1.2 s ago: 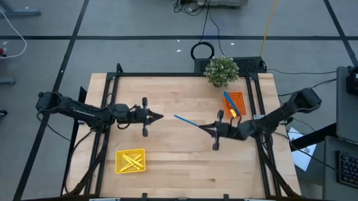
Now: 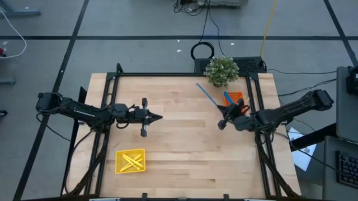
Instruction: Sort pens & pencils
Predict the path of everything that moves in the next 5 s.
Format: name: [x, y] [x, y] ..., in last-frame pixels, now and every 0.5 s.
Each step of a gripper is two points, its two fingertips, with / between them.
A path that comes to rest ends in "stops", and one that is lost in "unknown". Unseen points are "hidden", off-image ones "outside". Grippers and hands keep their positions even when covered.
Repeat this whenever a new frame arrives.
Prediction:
blue pencil: [208, 96] [217, 98] [225, 99] [232, 101] stops
robot's left gripper: [163, 117]/[163, 117] [163, 117]/[163, 117] [163, 117]/[163, 117] [163, 117]/[163, 117] [163, 117]/[163, 117] [163, 117]/[163, 117] [163, 117]/[163, 117] [163, 117]/[163, 117] [163, 116]/[163, 116] [151, 106]/[151, 106] [140, 112]/[140, 112]
robot's right gripper: [218, 106]/[218, 106] [236, 107]/[236, 107] [242, 112]/[242, 112] [242, 113]/[242, 113] [238, 113]/[241, 111] [238, 110]/[239, 110] [234, 111]/[234, 111] [236, 110]/[236, 110] [234, 110]/[234, 110] [208, 119]/[208, 119] [209, 125]/[209, 125]

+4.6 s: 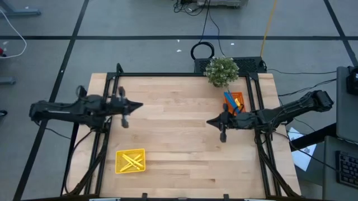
robot's left gripper: [145, 104]/[145, 104] [141, 115]/[141, 115] [143, 119]/[143, 119] stops
robot's right gripper: [207, 121]/[207, 121] [210, 125]/[210, 125] [218, 125]/[218, 125] [223, 131]/[223, 131] stops

